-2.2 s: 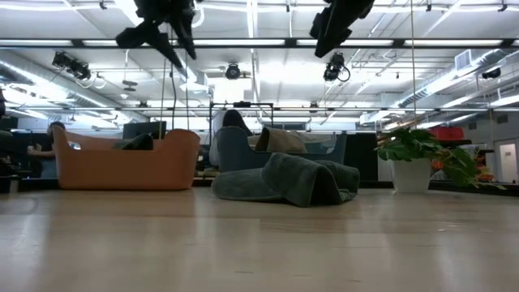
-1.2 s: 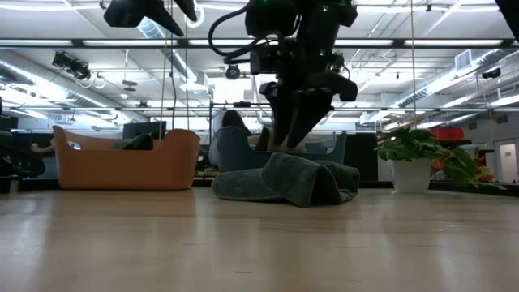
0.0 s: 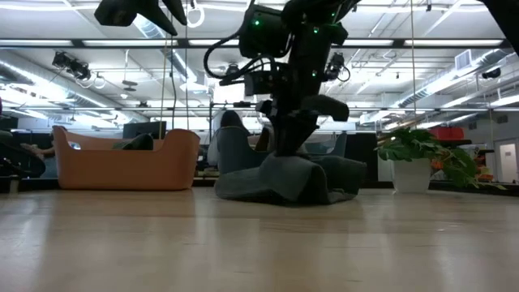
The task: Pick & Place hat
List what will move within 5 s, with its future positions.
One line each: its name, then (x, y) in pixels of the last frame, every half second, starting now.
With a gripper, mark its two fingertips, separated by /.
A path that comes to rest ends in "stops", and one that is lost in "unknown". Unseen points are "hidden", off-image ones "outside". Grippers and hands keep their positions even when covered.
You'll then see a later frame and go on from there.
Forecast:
dark green towel: (290, 179) (298, 104) (285, 63) (272, 39) (258, 41) (213, 61) (168, 82) (131, 103) (130, 124) (129, 140) (126, 141)
robot's left gripper: (175, 35)/(183, 25) (176, 35)/(184, 26) (206, 11)/outside (209, 6)/outside outside (190, 9)/(190, 8) (123, 36)/(124, 36) (123, 68)/(124, 68) (135, 115)/(136, 115) (111, 136)/(122, 133) (89, 107)/(109, 105)
robot's right gripper: (279, 165)/(278, 164) (283, 96)/(283, 96) (276, 26)/(276, 26) (265, 11)/(264, 11) (261, 8)/(259, 6) (284, 34)/(277, 27) (285, 38)/(277, 31) (273, 33)/(267, 29) stops

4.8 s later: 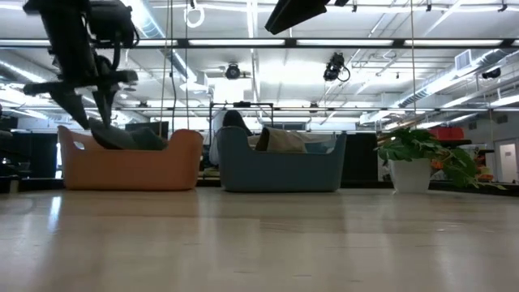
dark green towel: (126, 140) (126, 141) (126, 141) (126, 144) (132, 146) (138, 149) (143, 151) stops
orange basket: (131, 160) (131, 160) (131, 160) (131, 160) (135, 160) (140, 161) stops
robot's left gripper: (90, 131)/(110, 127) (114, 98)/(127, 94) (131, 120)/(131, 120) (115, 147)/(115, 147) (118, 146)/(118, 146) (124, 143)/(124, 143) (122, 160)/(122, 160) (156, 98)/(156, 98) (187, 56)/(192, 51) (188, 54)/(195, 46) (188, 54)/(195, 46)
robot's right gripper: (271, 31)/(267, 28) (272, 32)/(267, 28) (272, 32)/(267, 28) (271, 31)/(267, 29) (271, 31)/(267, 29) (271, 36)/(268, 33) (271, 40)/(268, 36) (345, 27)/(336, 39) outside/(501, 42) outside outside

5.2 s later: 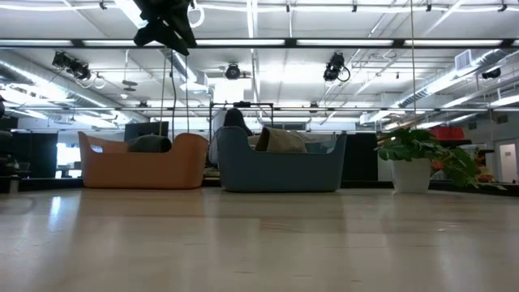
dark green towel: hidden hidden (363, 71) (301, 68) (305, 71) (286, 67) (257, 72) (205, 78) (158, 96) (166, 122) (164, 125)
robot's left gripper: (188, 54)/(195, 46) (190, 40)/(197, 27) (210, 15)/outside (243, 24)/(250, 6) (246, 25)/(253, 7) (249, 30)/(255, 14) (250, 28)/(251, 26) (192, 39)/(192, 38) (152, 60)/(153, 60) (169, 91)/(170, 91) (173, 113)/(175, 113)
robot's right gripper: outside outside (351, 48)/(351, 48) (304, 47)/(304, 47) (304, 49)/(304, 49) (289, 42)/(289, 42) (288, 48)/(285, 45) (307, 57)/(306, 51) stops

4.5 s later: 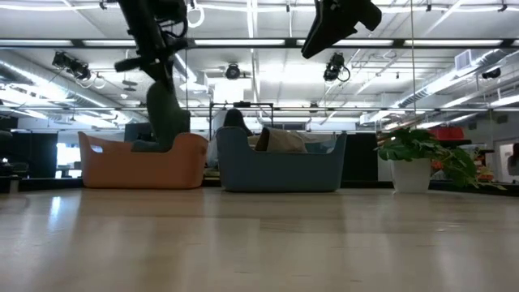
dark green towel: (166, 122) (164, 125) (163, 127) (172, 127) (178, 128) (176, 128) (153, 137) (141, 143) (140, 147) stops
robot's left gripper: (169, 91)/(170, 91) (173, 113)/(175, 113) (151, 106)/(159, 105) (138, 82)/(147, 79) (212, 71)/(212, 71) (203, 108)/(203, 108) (142, 106)/(143, 106) (138, 116)/(139, 116) (149, 130)/(149, 130) (153, 158)/(154, 158) (162, 119)/(163, 119)
robot's right gripper: (304, 57)/(303, 54) (304, 57)/(303, 54) (304, 58)/(302, 55) (304, 58)/(302, 55) (293, 59)/(293, 58) stops

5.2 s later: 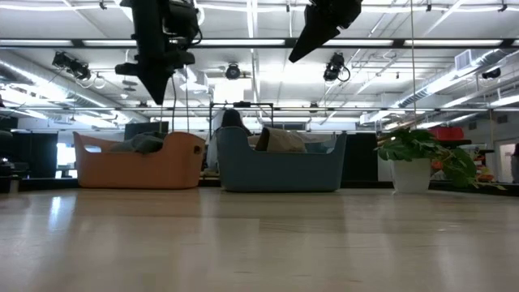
robot's left gripper: (161, 105)/(161, 105) (144, 129)/(144, 129) (147, 146)/(147, 146) (151, 148)/(151, 148) (155, 154)/(155, 154) (180, 77)/(180, 77) (197, 23)/(197, 23) outside outside outside outside
robot's right gripper: (290, 60)/(290, 60) (290, 60)/(290, 60) (290, 60)/(290, 60) (290, 60)/(290, 60) (290, 60)/(290, 60) (285, 24)/(285, 24) outside outside outside outside outside

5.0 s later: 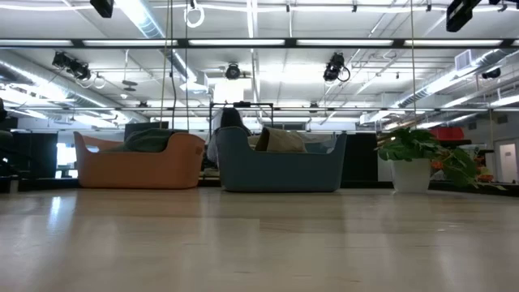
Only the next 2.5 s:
robot's left gripper: outside outside (121, 9)/(121, 9) (125, 24)/(125, 24) stops
robot's right gripper: outside outside outside (427, 18)/(427, 18) (420, 44)/(420, 44) (417, 60)/(416, 60)

